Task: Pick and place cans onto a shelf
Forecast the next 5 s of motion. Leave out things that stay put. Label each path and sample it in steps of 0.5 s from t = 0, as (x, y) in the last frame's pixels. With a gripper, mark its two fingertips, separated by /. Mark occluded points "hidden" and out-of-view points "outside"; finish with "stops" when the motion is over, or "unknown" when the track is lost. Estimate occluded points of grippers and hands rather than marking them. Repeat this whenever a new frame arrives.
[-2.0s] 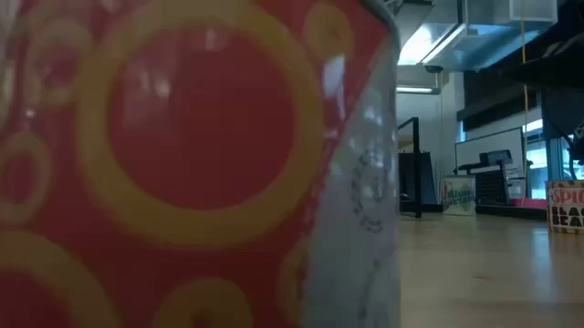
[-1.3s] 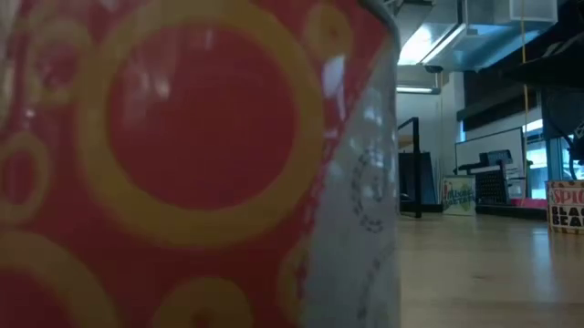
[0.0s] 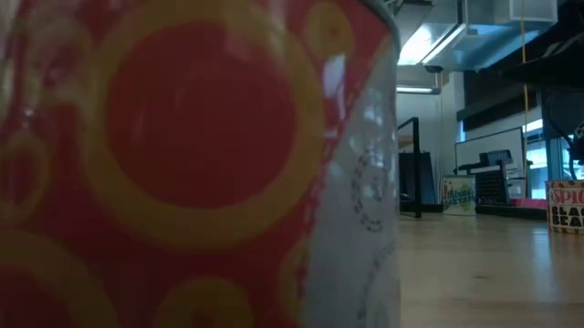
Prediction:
right gripper: (501, 75)/(506, 73) (501, 74)/(506, 72) (504, 68)/(508, 66) (510, 44)/(513, 38) (500, 29)/(503, 23) (492, 9)/(495, 4) outside outside outside outside outside

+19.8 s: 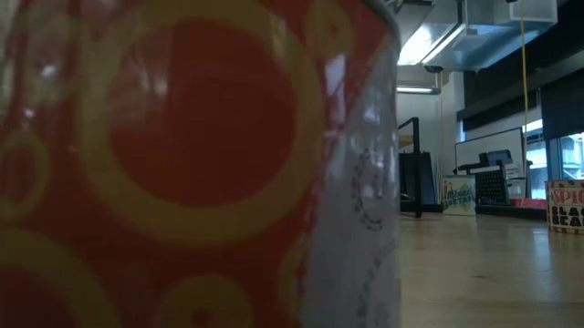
left gripper: outside outside (517, 14)/(523, 15) (481, 21)/(485, 23) (472, 62)/(476, 63) (464, 102)/(468, 103) (451, 119)/(456, 120) (447, 124)/(453, 124) (442, 139)/(451, 139) (441, 158)/(451, 158) (445, 154)/(454, 154)

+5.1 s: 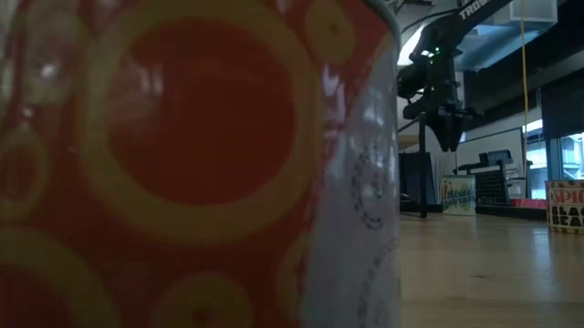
mixed vegetables can: (459, 195) (459, 195) (459, 195) (460, 195) (461, 195) (462, 195) (464, 187) (454, 150) (432, 102) hidden hidden
left gripper: (444, 151)/(454, 151) (453, 159)/(462, 159) (451, 168)/(460, 168) (449, 174)/(458, 174) (447, 179)/(455, 179) (448, 181)/(454, 179) (450, 173)/(455, 171) (443, 138)/(447, 136) (416, 87)/(419, 85) (372, 67)/(376, 66) (351, 77)/(355, 77)

